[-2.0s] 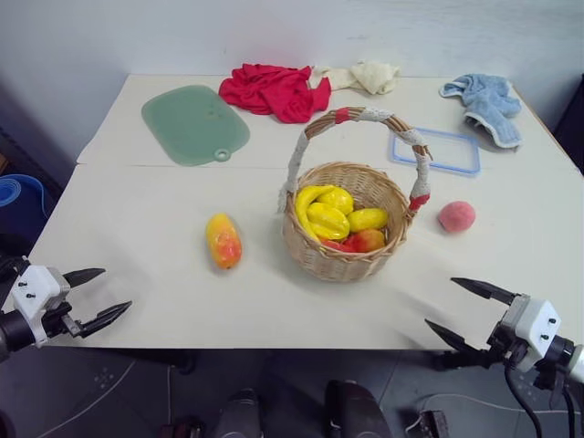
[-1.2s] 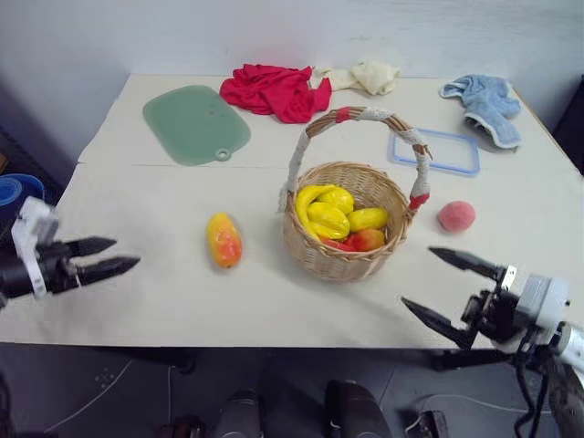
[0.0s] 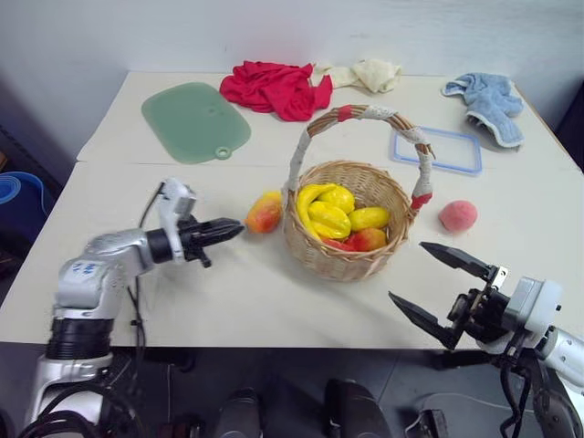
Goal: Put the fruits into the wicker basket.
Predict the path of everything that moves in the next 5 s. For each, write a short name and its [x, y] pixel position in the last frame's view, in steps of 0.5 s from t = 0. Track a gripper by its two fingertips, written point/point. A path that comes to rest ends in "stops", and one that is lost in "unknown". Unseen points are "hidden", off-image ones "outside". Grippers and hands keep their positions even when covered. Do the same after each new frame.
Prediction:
yellow-red mango: [265, 213] [258, 211] [259, 210] [262, 207] [255, 211] [246, 232] [247, 246] [294, 238] [340, 229] [369, 224] [363, 224]
left gripper: [241, 222]/[245, 227] [204, 211]/[214, 227] [167, 198]/[185, 221] [221, 192]/[232, 206] [270, 195]/[273, 202] [255, 211]/[264, 221] [253, 220]/[268, 237] [284, 201]/[303, 219] [315, 182]/[338, 202] [306, 172]/[317, 213] [189, 163]/[193, 204]
right gripper: [419, 243]/[388, 291] [436, 239]/[399, 286] [441, 221]/[400, 270] [434, 202]/[392, 252] [432, 200]/[389, 249] [437, 214]/[394, 260] [444, 223]/[399, 270] [460, 217]/[412, 261] [477, 212]/[424, 253] [535, 214]/[473, 245] [582, 274]/[553, 313]

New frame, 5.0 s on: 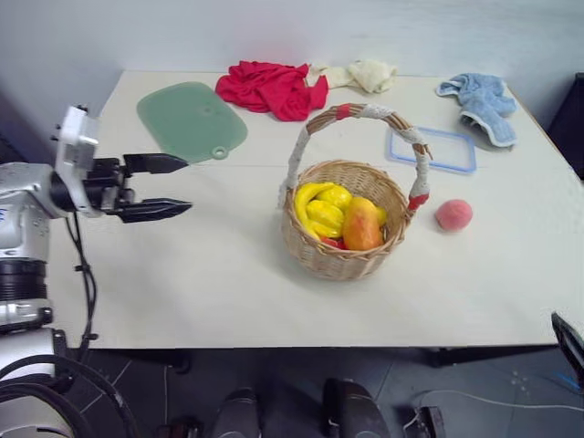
yellow-red mango: [363, 224] [365, 224] [365, 224] [365, 224] [365, 224] [365, 224] [370, 223] [370, 223] [368, 225] [480, 197] [515, 203]
pink peach: [454, 214] [459, 214] [454, 214] [434, 217] [388, 222] [342, 226] [338, 229] [336, 226] [335, 217] [448, 177] [491, 182]
wicker basket with fruit: [348, 208] [348, 208] [348, 208] [348, 208] [348, 208] [348, 208] [352, 207] [352, 207] [356, 207] [474, 168] [506, 187]
left gripper: [189, 163]/[193, 204] [217, 184]/[216, 226] [224, 186]/[225, 229] [232, 187]/[232, 231] [240, 192]/[239, 235] [248, 196]/[245, 239] [251, 196]/[248, 240] [253, 196]/[250, 240] [255, 195]/[253, 241] [262, 193]/[257, 238] [267, 193]/[262, 236]
right gripper: [582, 274]/[553, 313] [519, 189]/[478, 203] [471, 195]/[446, 205] [437, 193]/[419, 206] [395, 178]/[371, 204] [352, 164]/[323, 202] [359, 180]/[339, 216] [378, 183]/[365, 208] [394, 194]/[391, 203] [535, 172]/[528, 178] [555, 184]/[549, 188]

